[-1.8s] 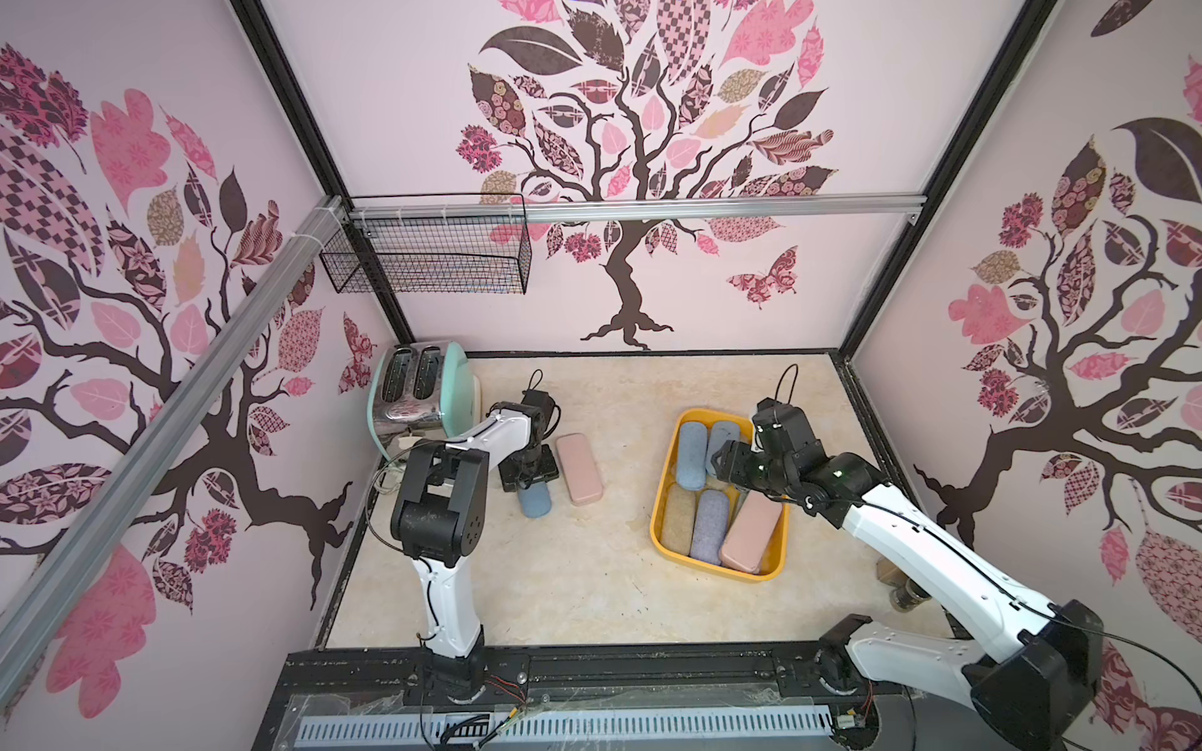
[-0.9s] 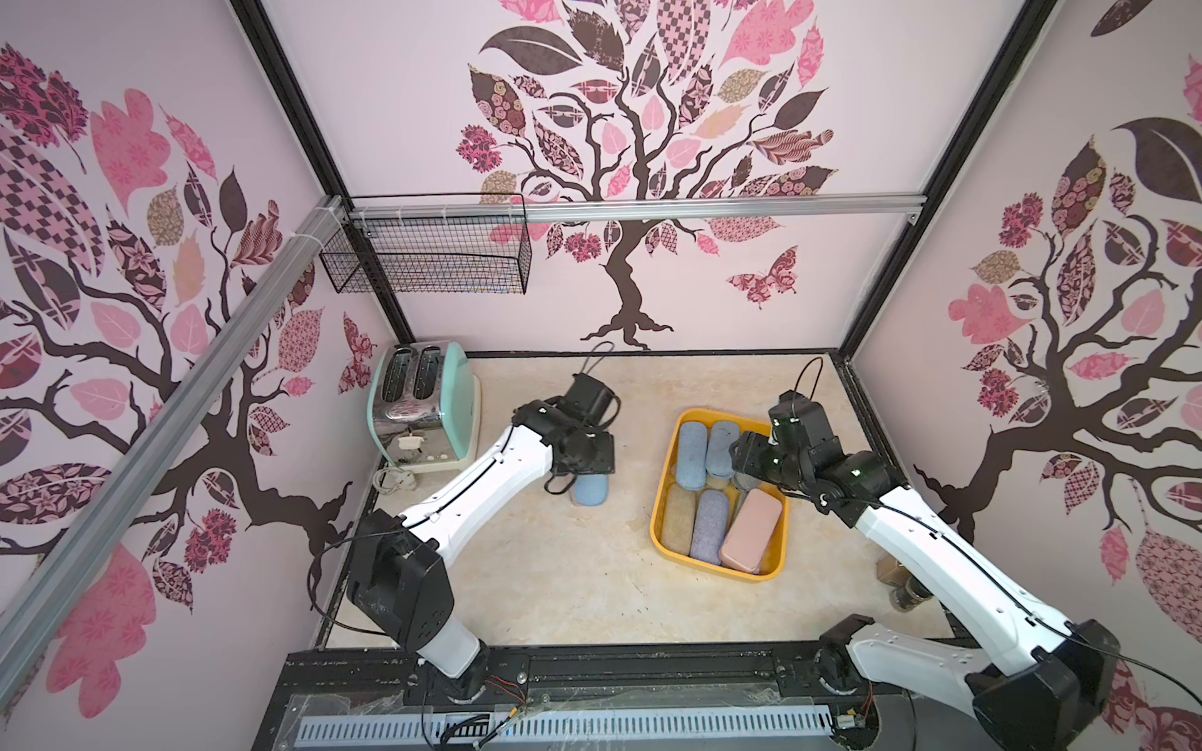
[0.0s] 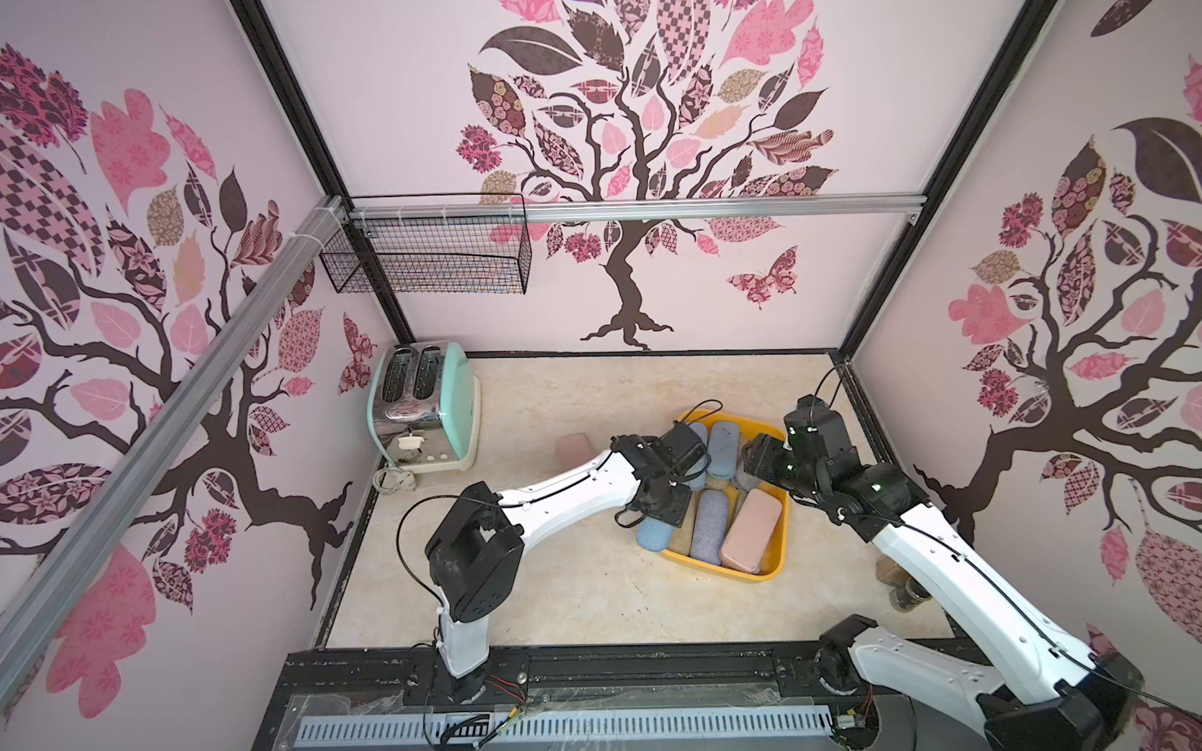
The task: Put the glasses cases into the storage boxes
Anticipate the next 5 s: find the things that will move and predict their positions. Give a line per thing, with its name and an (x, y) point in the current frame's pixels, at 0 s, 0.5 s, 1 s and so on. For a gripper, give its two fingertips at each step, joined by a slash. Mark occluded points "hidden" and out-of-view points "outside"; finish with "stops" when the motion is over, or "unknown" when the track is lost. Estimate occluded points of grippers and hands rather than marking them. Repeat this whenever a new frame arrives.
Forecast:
blue glasses case: (663, 516) (676, 518) (684, 518) stops
robot's left gripper: (650, 504)/(678, 514) (665, 505)/(693, 516) (673, 508)/(700, 518) (670, 513)/(701, 523) (670, 513)/(705, 523) (616, 451)/(653, 452) (521, 482)/(554, 472) (527, 481)/(559, 472) (528, 481)/(559, 472) (522, 482)/(554, 472) (488, 484)/(518, 468)
robot's right gripper: (742, 449)/(769, 460) (740, 448)/(767, 460) (742, 448)/(769, 459) (742, 448)/(769, 459) (745, 450)/(775, 461) (739, 449)/(763, 457) (704, 496)/(724, 501) (686, 493)/(706, 497) (684, 490)/(703, 494) (680, 464)/(709, 467) (593, 478)/(629, 473)

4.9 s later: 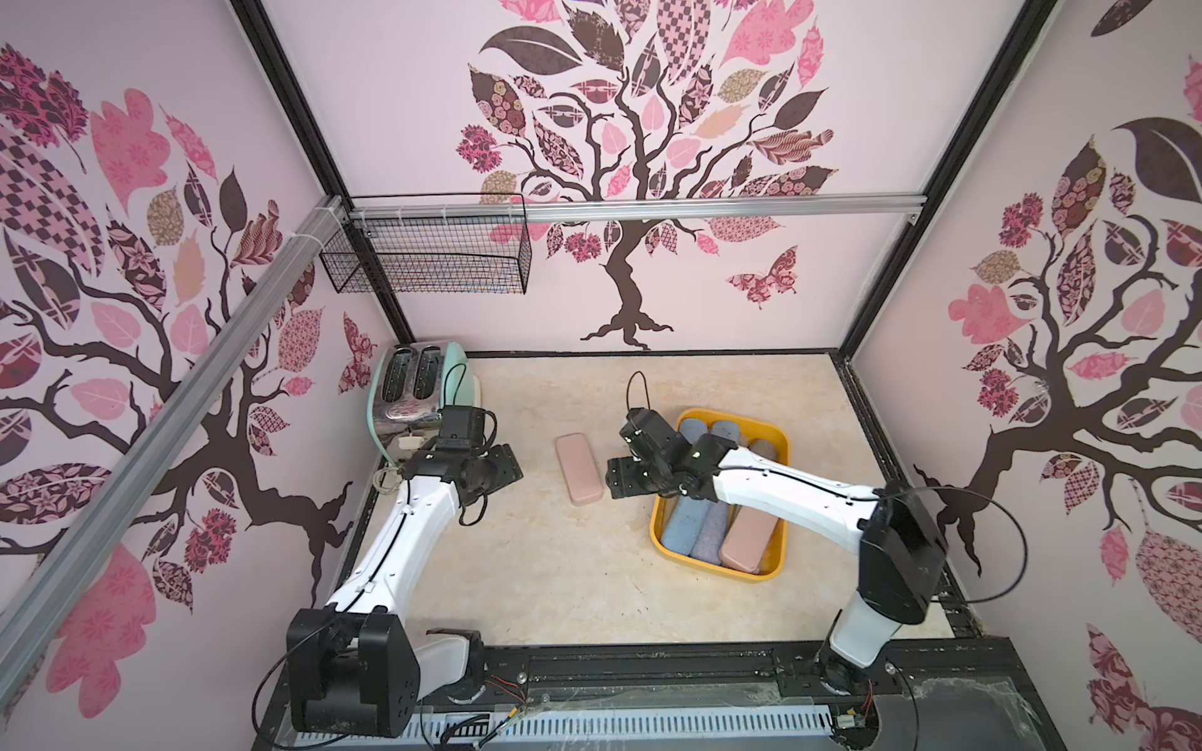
pink glasses case: (579, 467) (579, 467) (579, 467) (581, 467) (592, 462) (639, 451) (710, 466) (725, 501) (714, 505) (721, 511) (723, 511)
robot's left gripper: (487, 484)/(518, 468) (492, 486)/(523, 470) (493, 487)/(524, 470) (495, 488)/(525, 471) (495, 489)/(525, 472) (498, 489)/(528, 472) (505, 491)/(535, 474) stops
robot's right gripper: (607, 479)/(642, 475) (563, 467)/(602, 459) (558, 480)/(594, 469) (565, 479)/(594, 469) (573, 476)/(603, 466) (625, 463)/(660, 456) (693, 484)/(731, 485) (709, 501)/(746, 510) (694, 501)/(728, 515) (701, 505)/(734, 521) (705, 506)/(738, 522)

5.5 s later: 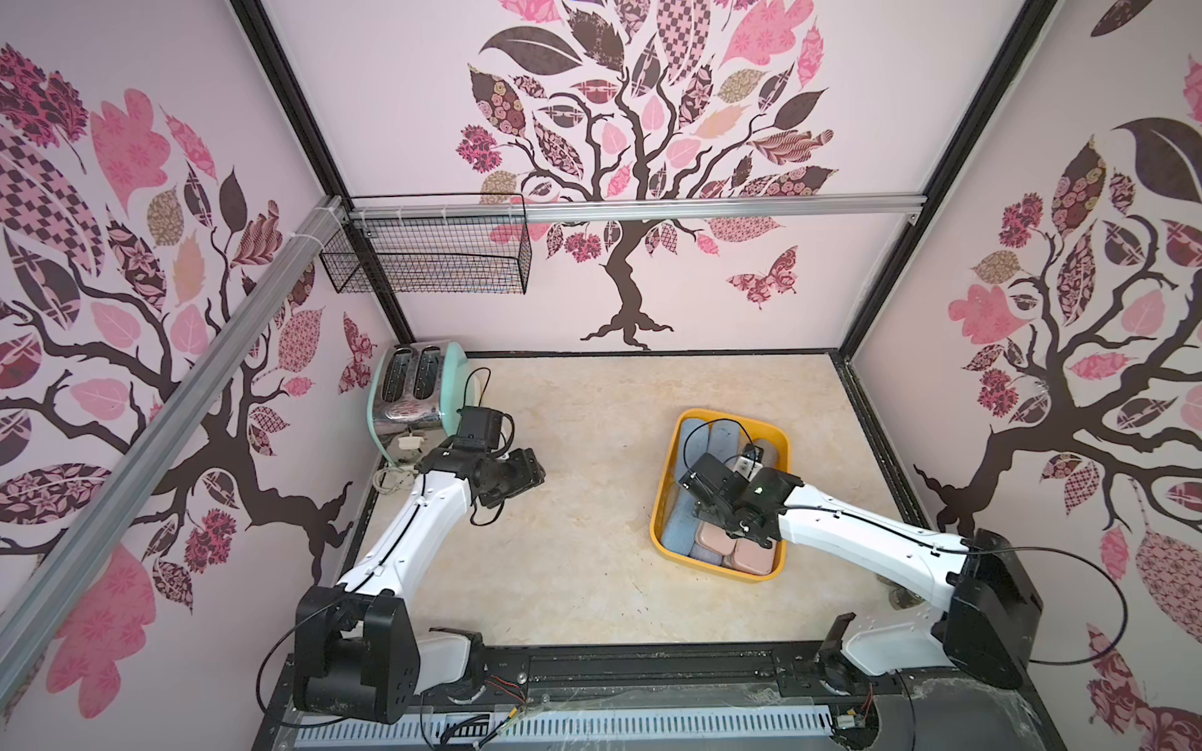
pink glasses case: (725, 511) (725, 509) (721, 520) (721, 520) (721, 520) (720, 520) (699, 518) stops
robot's left gripper: (514, 489)/(545, 474) (514, 488)/(544, 473) (514, 488)/(544, 473) (514, 488)/(544, 473) (501, 472)/(537, 456) (485, 454)/(524, 437) (483, 463)/(521, 445) (456, 444)/(500, 421) (445, 487)/(491, 477) (464, 451)/(507, 445) (460, 451)/(504, 445)
robot's right gripper: (706, 501)/(744, 516) (727, 444)/(747, 450) (720, 465)/(733, 468) (713, 454)/(743, 459) (763, 411)/(815, 427) (756, 469)/(790, 494) (727, 467)/(759, 488) (786, 431)/(829, 454) (802, 472)/(849, 490) (777, 448)/(822, 457) (775, 447)/(820, 455)

